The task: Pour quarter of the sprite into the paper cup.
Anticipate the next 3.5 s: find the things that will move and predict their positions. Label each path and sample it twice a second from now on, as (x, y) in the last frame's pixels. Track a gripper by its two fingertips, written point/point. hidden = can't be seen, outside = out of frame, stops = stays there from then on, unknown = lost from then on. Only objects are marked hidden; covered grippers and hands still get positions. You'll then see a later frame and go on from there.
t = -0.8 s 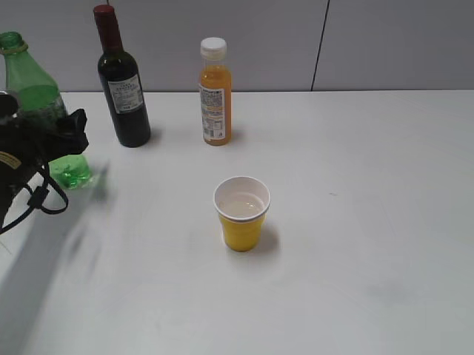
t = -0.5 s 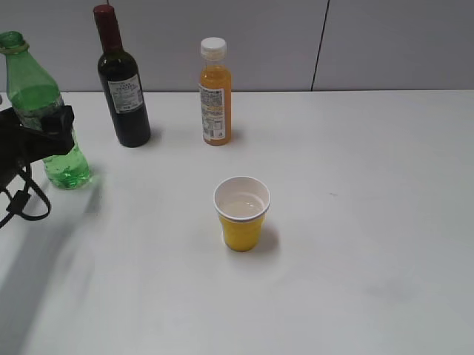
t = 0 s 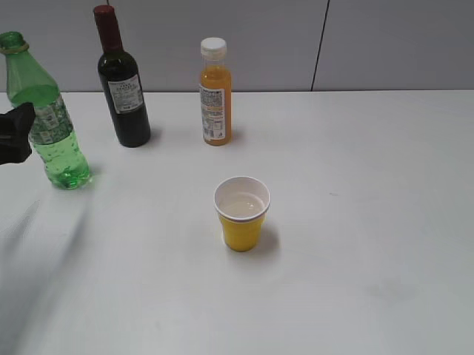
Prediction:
robot's left gripper: outside/(21, 102) outside/(5, 117) outside outside stops

